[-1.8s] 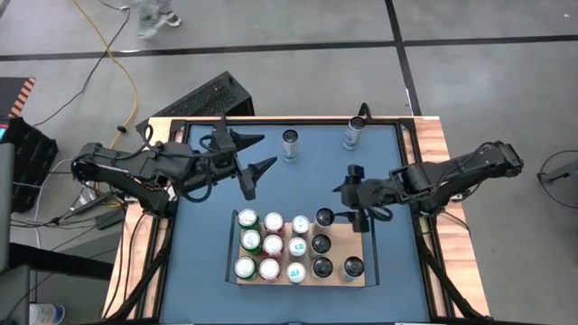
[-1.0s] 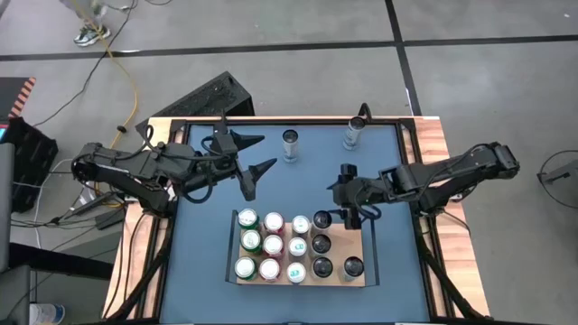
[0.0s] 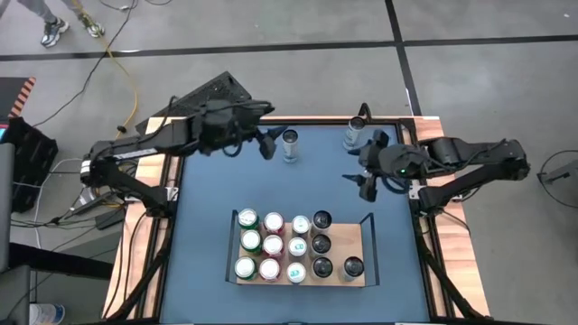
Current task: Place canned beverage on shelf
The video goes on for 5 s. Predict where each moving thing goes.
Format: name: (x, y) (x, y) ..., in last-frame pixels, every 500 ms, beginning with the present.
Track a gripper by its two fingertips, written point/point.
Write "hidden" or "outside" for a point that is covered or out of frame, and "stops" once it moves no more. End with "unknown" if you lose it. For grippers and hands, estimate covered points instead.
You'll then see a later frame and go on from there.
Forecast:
slim silver can with black lid: (290, 145) (290, 145) (290, 145) (290, 145) (290, 145) (289, 148) (300, 150) (326, 165) (347, 201) (351, 227) (349, 230)
robot's left gripper: (275, 108)/(287, 125) (285, 107)/(292, 124) (291, 116)/(296, 133) (291, 123)/(294, 142) (292, 129)/(294, 147) (290, 133)/(292, 147) (296, 134)/(302, 148) (320, 140)/(329, 156) (336, 186)/(344, 205) (351, 213)/(357, 233) (343, 212)/(350, 232)
robot's right gripper: (343, 174)/(348, 154) (348, 169)/(355, 149) (347, 163)/(355, 145) (347, 160)/(356, 142) (347, 160)/(356, 142) (348, 158)/(357, 140) (354, 155)/(364, 138) (383, 145)/(398, 132) (388, 146)/(403, 132) (386, 154)/(399, 139) (386, 155)/(399, 140)

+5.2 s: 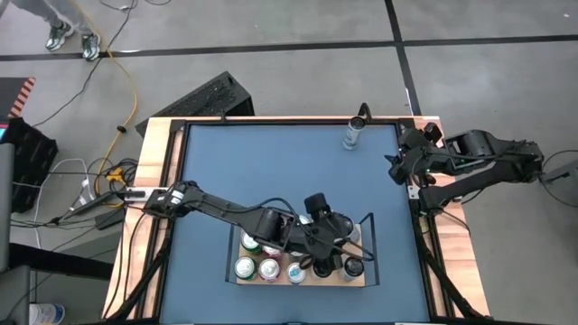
slim silver can with black lid: (348, 231) (345, 236) (345, 242) (345, 248) (344, 249) (343, 249) (342, 250) (341, 250) (341, 250) (344, 247) (350, 242)
robot's left gripper: (345, 217)/(350, 236) (347, 222)/(350, 242) (347, 223)/(350, 243) (348, 228)/(351, 247) (347, 227)/(350, 248) (352, 220)/(357, 244) (327, 163)/(340, 190) (298, 135)/(316, 161) (296, 137)/(314, 163) (295, 140)/(311, 167) (296, 139)/(310, 167)
robot's right gripper: (386, 155)/(399, 140) (386, 155)/(399, 140) (386, 155)/(399, 140) (386, 155)/(399, 140) (386, 155)/(399, 140) (383, 167)/(393, 149) (365, 209)/(366, 188) (356, 242)/(355, 220) (342, 249)/(342, 226) (348, 238)/(351, 217) (349, 235)/(353, 214)

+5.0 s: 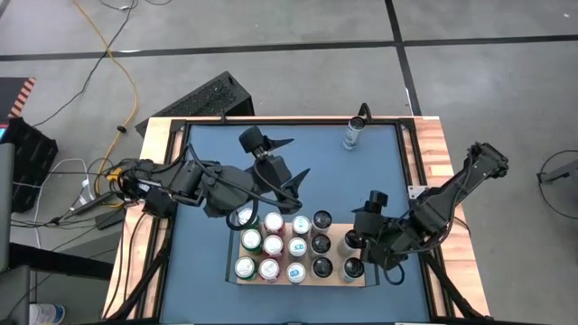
robot's left gripper: (296, 139)/(310, 167) (295, 146)/(309, 174) (291, 139)/(305, 166) (292, 124)/(307, 147) (290, 90)/(302, 112) (285, 76)/(294, 96) (291, 65)/(300, 86) (293, 64)/(303, 82) (292, 61)/(303, 79) (293, 61)/(304, 79) (304, 75)/(310, 92)
robot's right gripper: (349, 235)/(353, 214) (356, 238)/(359, 215) (371, 183)/(382, 165) (378, 121)/(396, 108) (355, 108)/(369, 97) (357, 110)/(369, 98) (363, 132)/(376, 121) (357, 137)/(367, 127) (348, 139)/(358, 129) (349, 137)/(355, 131) (348, 140)/(354, 134)

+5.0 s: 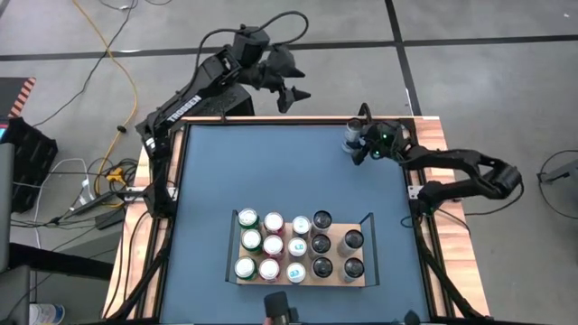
slim silver can with black lid: (352, 135) (347, 139) (341, 143) (336, 148) (333, 152) (332, 155) stops
robot's left gripper: (304, 75)/(310, 92) (314, 93)/(314, 115) (325, 114)/(323, 136) (332, 127)/(330, 150) (335, 140)/(330, 162) (334, 144)/(328, 166) (338, 141)/(331, 164) (337, 150)/(329, 172) (336, 147)/(329, 168) (335, 150)/(328, 171) (336, 152)/(328, 172)
robot's right gripper: (348, 140)/(354, 134) (350, 134)/(356, 126) (345, 146)/(351, 136) (336, 156)/(341, 145) (335, 159)/(339, 148) (333, 167)/(335, 155) stops

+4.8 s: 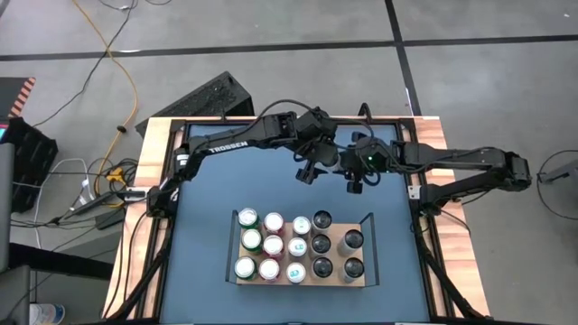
slim silver can with black lid: (331, 158) (331, 158) (331, 157) (329, 157) (337, 176) (343, 200) (341, 204) (339, 210) (340, 210) (342, 215) (342, 217)
robot's left gripper: (336, 151)/(328, 172) (336, 151)/(330, 168) (336, 150)/(330, 166) (329, 149)/(328, 165) (337, 165)/(336, 183) (343, 186)/(342, 204) (343, 191)/(343, 210) (342, 198)/(340, 216) (344, 201)/(340, 218) (347, 205)/(343, 222) (348, 209)/(343, 226)
robot's right gripper: (333, 169)/(335, 157) (333, 168)/(335, 157) (334, 168)/(337, 153) (357, 162)/(364, 142) (378, 145)/(390, 127) stops

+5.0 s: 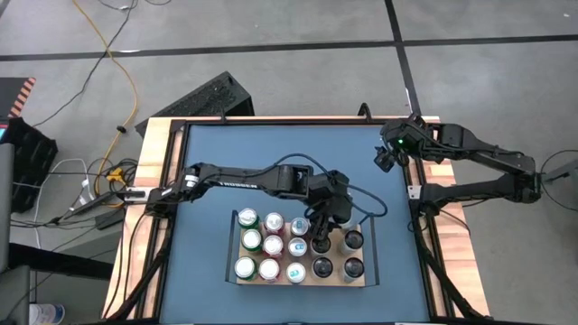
robot's left gripper: (348, 209)/(343, 226) (347, 210)/(341, 227) (347, 211)/(341, 228) (349, 210)/(341, 230) (350, 202)/(343, 224) (334, 145)/(333, 173) (263, 93)/(273, 124) stops
robot's right gripper: (375, 147)/(389, 131) (375, 147)/(388, 131) (375, 148)/(388, 132) (375, 149)/(388, 132) (370, 150)/(382, 133) (371, 177)/(377, 159) (366, 221)/(371, 201) (368, 243)/(372, 223) (367, 245)/(370, 225) stops

